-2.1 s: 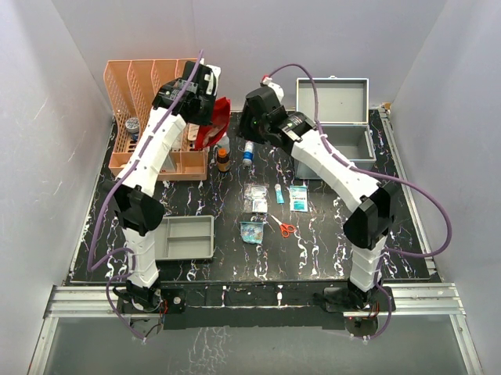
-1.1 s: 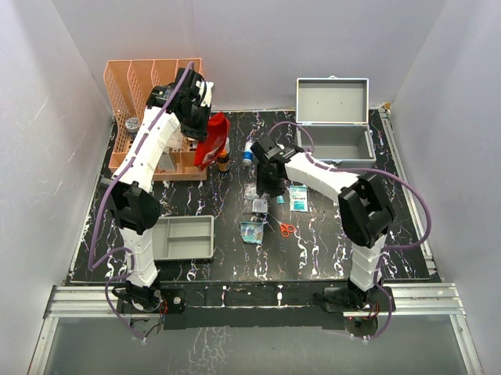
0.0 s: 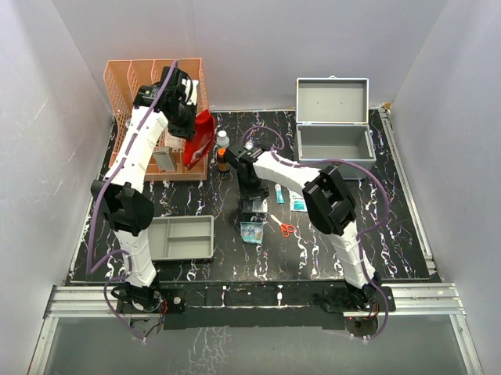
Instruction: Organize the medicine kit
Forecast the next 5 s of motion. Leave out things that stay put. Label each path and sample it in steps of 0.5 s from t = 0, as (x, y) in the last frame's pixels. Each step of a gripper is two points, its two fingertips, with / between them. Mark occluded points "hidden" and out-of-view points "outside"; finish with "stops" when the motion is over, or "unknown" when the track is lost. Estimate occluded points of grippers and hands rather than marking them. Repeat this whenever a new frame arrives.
red first-aid pouch: (199, 138) (197, 137) (196, 137) (196, 136) (197, 133) (202, 130) (203, 130) (205, 130) (207, 129) (208, 130) (212, 132)
clear plastic bag of white packets: (255, 198) (255, 199) (254, 199) (253, 200) (238, 155) (215, 131) (210, 128) (209, 129) (209, 128) (210, 127) (214, 130)
robot's left gripper: (192, 139)/(193, 139) (189, 139)/(190, 139) (189, 137)/(190, 137) (189, 136)/(190, 136) (189, 133)/(190, 133) (196, 130)/(197, 131) (197, 131)/(198, 131) (200, 131)/(201, 131) (203, 132)/(204, 132) (205, 132)/(206, 132) (209, 133)/(210, 133)
robot's right gripper: (251, 201)/(261, 200) (245, 195)/(256, 193) (247, 202)/(257, 201) (251, 202)/(253, 202) (242, 147)/(243, 147) (215, 127)/(216, 128) (209, 123)/(209, 124) (208, 127)/(208, 128) (207, 123)/(208, 124) (208, 121)/(209, 121) (210, 119)/(210, 120)

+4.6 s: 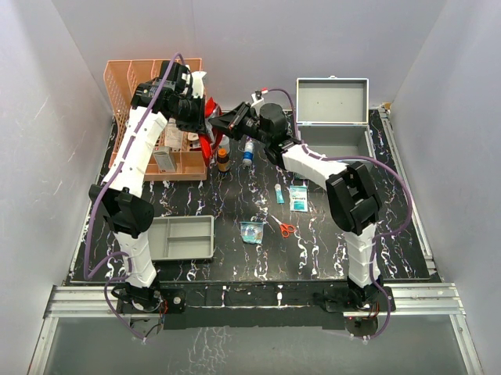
red first-aid pouch: (209, 130) (213, 133) (217, 135) (220, 135) (219, 133) (218, 132) (219, 132) (220, 133) stops
clear plastic bag of white packets: (211, 127) (216, 131) (221, 135) (223, 139) (221, 137) (220, 137) (221, 137) stops
robot's right gripper: (209, 121)/(209, 122) (207, 118)/(207, 119) (219, 133)/(222, 135) (234, 135)/(240, 137) (285, 172)/(294, 173) (298, 199)/(307, 199) (294, 198)/(302, 198) (293, 197)/(301, 198) (293, 201)/(301, 201) (293, 201)/(300, 202) (294, 208)/(303, 208)

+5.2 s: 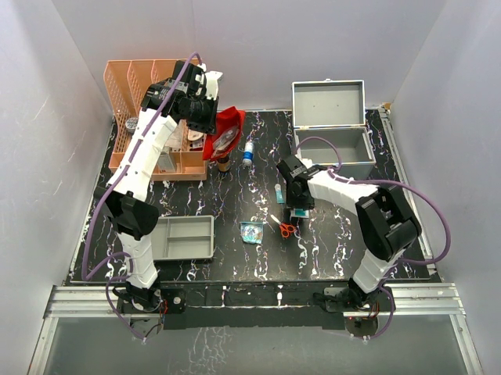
white and teal sachet: (300, 205) (300, 205) hidden hidden hidden (292, 215) (266, 152) (253, 135) (240, 128) (233, 129) (231, 126)
robot's right gripper: (295, 208)/(304, 208) (295, 206)/(305, 206) (296, 209)/(307, 210) (289, 208)/(300, 208) (292, 210)/(295, 210) (290, 220)/(291, 220) (264, 163)/(266, 163) (241, 139)/(242, 139) (234, 133)/(235, 134) (234, 141)/(234, 142) (230, 128)/(230, 129)

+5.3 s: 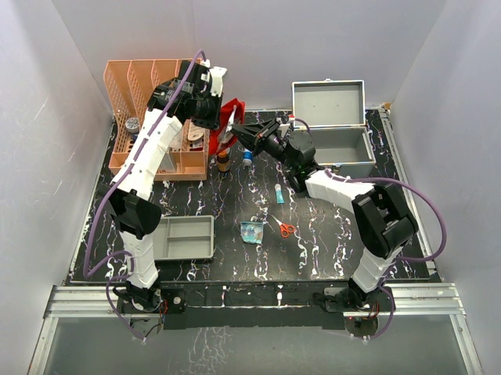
white and teal sachet: (231, 123) (231, 123) (230, 124) (230, 125) (230, 127) (232, 131) (234, 134) (233, 136) (233, 137) (233, 138) hidden
robot's right gripper: (231, 126)/(231, 127) (232, 120)/(231, 121) (230, 107)/(229, 108) (232, 114)/(232, 115) (230, 115)/(231, 116) (225, 115)/(226, 116) (233, 134)/(235, 136) (237, 126)/(240, 129) (234, 129)/(237, 132) (227, 134)/(228, 135) (221, 140)/(222, 141)

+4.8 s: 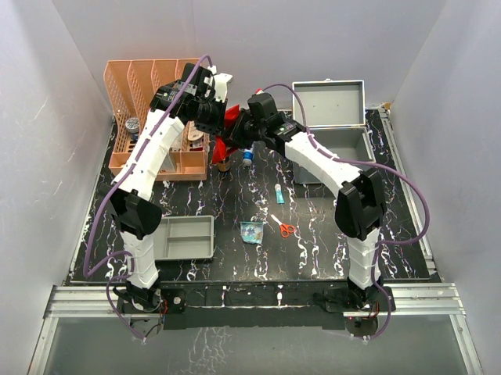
red first-aid pouch: (228, 134) (229, 139) (225, 140) (222, 142) (221, 144) (216, 145) (215, 145) (215, 145) (216, 145) (218, 146) (221, 146)
clear plastic bag of white packets: hidden (230, 145) (226, 146) (224, 148) (222, 149) (218, 151) (217, 152) (216, 152) (217, 152) (219, 152) (221, 154)
white and teal sachet: hidden (232, 145) (228, 146) (225, 147) (224, 148) (219, 150) (218, 151) (218, 151) (219, 151) stops
teal patterned plastic packet: (251, 232) (251, 232) (251, 232) (251, 232) (251, 232) (251, 232) (251, 232) (250, 230) (249, 209) (238, 139) (227, 145)
robot's left gripper: (223, 133)/(224, 134) (222, 137)/(223, 138) (218, 139)/(218, 139) (215, 140)/(216, 141) (213, 143)/(214, 143) (208, 144)/(209, 144) (207, 145)/(208, 145) (207, 145)/(208, 145) (207, 145)/(208, 145) (211, 146)/(212, 146) (213, 145)/(214, 145)
robot's right gripper: (220, 140)/(221, 141) (234, 126)/(240, 129) (263, 168)/(271, 170) (251, 212)/(260, 210) (253, 223)/(261, 217) (248, 227)/(255, 219) (251, 232)/(256, 222) (251, 230)/(252, 228) (251, 206)/(252, 205) (240, 132)/(242, 132) (232, 148)/(234, 148)

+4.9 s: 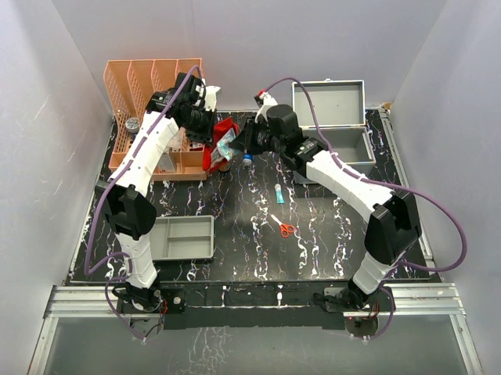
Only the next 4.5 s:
red first-aid pouch: (221, 145) (224, 146) (225, 146) (228, 147) (230, 147) (230, 147) (230, 148) (230, 154) stops
clear plastic bag of white packets: (221, 153) (223, 154) (226, 153) (229, 152) (232, 150) (233, 149) (232, 148) (233, 152) (234, 154) (236, 156)
robot's left gripper: (213, 145)/(214, 145) (217, 146)/(218, 146) (219, 147)/(220, 147) (222, 148)/(223, 148) (225, 148)/(226, 148) (227, 147)/(228, 148) (227, 148)/(228, 148) (229, 151)/(229, 152) stops
robot's right gripper: (231, 144)/(233, 144) (232, 144)/(233, 144) (231, 142)/(232, 143) (233, 139)/(235, 139) (234, 131)/(236, 133) (230, 127)/(231, 129) (223, 127)/(224, 128) (229, 138)/(231, 138) (228, 139)/(230, 140) (230, 138)/(237, 141)

